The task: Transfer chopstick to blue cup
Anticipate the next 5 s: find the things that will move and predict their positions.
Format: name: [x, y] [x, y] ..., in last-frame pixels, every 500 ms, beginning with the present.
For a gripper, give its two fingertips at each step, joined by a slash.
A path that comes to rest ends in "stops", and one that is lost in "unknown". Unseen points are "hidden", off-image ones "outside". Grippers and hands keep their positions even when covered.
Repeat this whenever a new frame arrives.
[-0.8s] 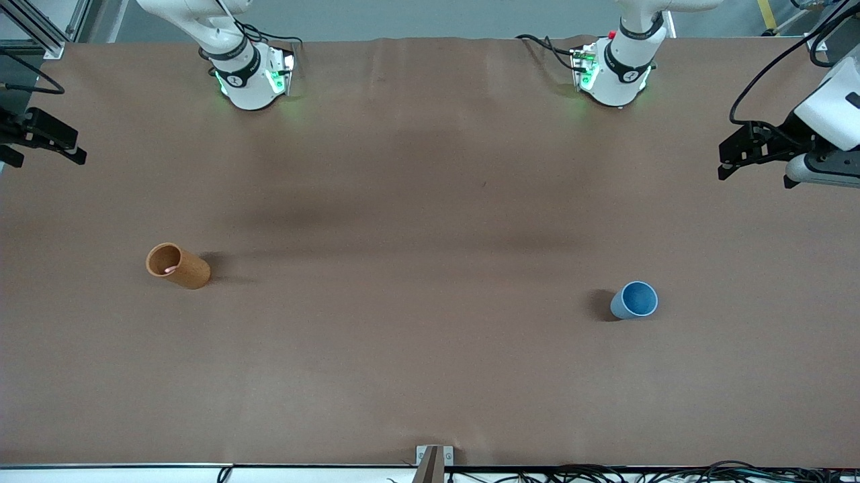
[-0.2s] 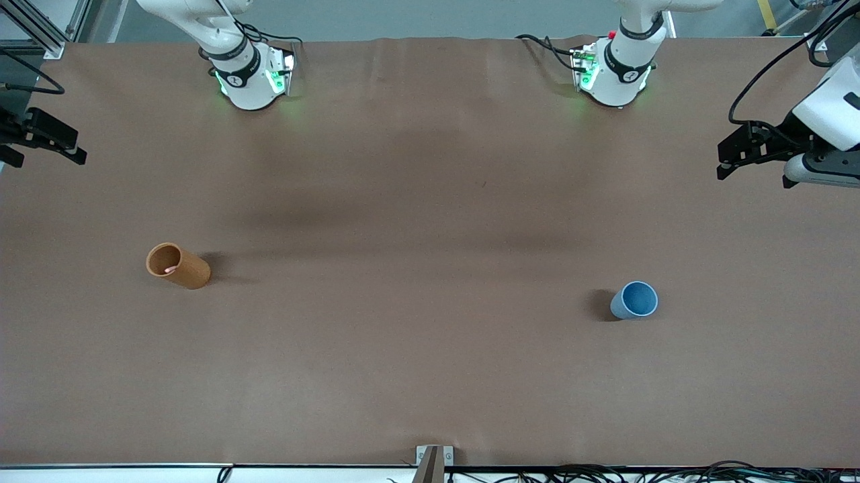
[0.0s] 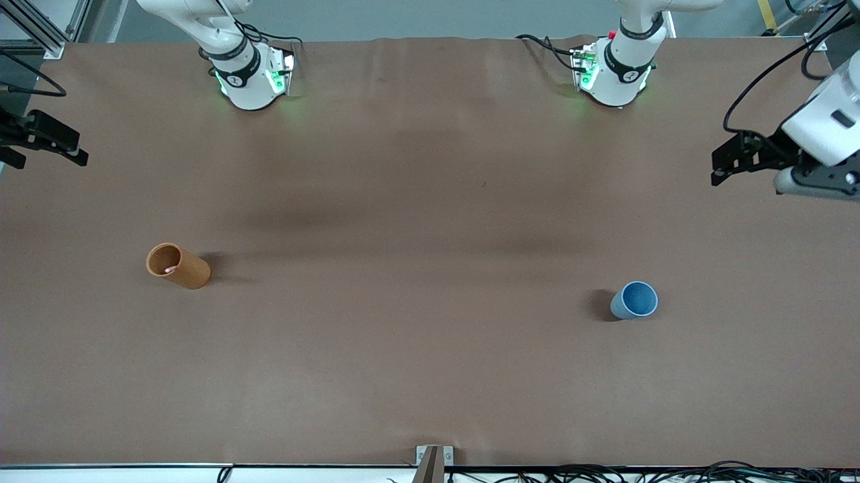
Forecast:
blue cup: [634, 301] [634, 301] [634, 301] [634, 301] [633, 304] [557, 282] [500, 260] [461, 244] stops
pink chopstick: [180, 271] [180, 271] [180, 271] hidden hidden hidden hidden [178, 263] [169, 230] [220, 215] [346, 220]
robot's left gripper: [715, 183]/[773, 191] [675, 276]/[721, 282] [644, 301]/[683, 306] [640, 304]/[665, 307] [648, 309]/[650, 309] [578, 284]/[580, 284] [485, 242]/[487, 242] [471, 245]/[473, 245] [471, 245]/[474, 244] [464, 248]/[494, 244] [587, 249]/[635, 247]
robot's right gripper: [28, 164]/[86, 162] [60, 197]/[113, 198] [119, 238]/[165, 244] [145, 259]/[180, 265] [152, 267]/[171, 270] [153, 272]/[167, 274] [156, 275]/[161, 276] [144, 266]/[149, 267] [99, 214]/[105, 215] [172, 211]/[178, 211] [323, 198]/[328, 199]

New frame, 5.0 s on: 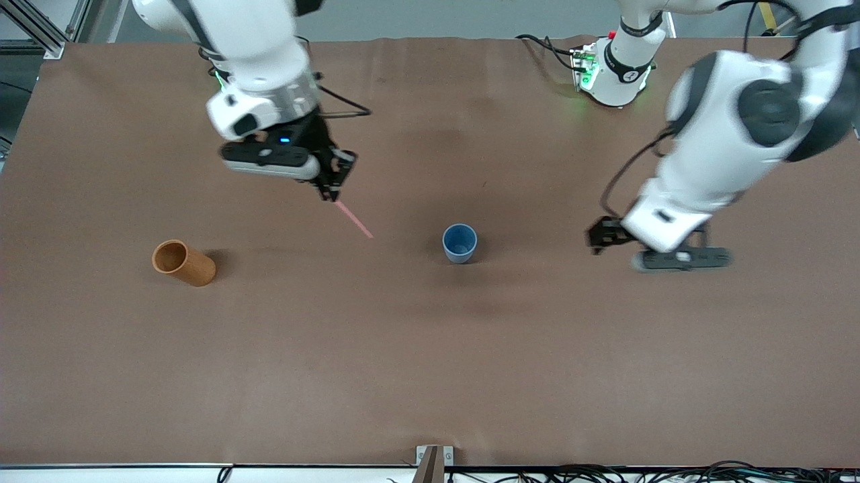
pink chopstick: [352, 219] [427, 217] [454, 217] [451, 220] [445, 228] [441, 233] stops
robot's left gripper: [596, 250]/[644, 248] [687, 218]/[741, 225] [697, 182]/[754, 190] [713, 182]/[772, 189] [717, 181]/[777, 188] [713, 178]/[771, 184] [713, 174]/[772, 180] [713, 174]/[771, 180] [714, 174]/[773, 180] [719, 174]/[777, 180] [723, 174]/[781, 180]
robot's right gripper: [329, 198]/[334, 198] [425, 198]/[430, 198] [438, 197]/[443, 198] [440, 201]/[445, 202] [431, 205]/[449, 207] [360, 221]/[402, 231] [225, 211]/[274, 223] [107, 182]/[157, 189] [10, 148]/[69, 156] outside/[45, 141] outside/[45, 153]

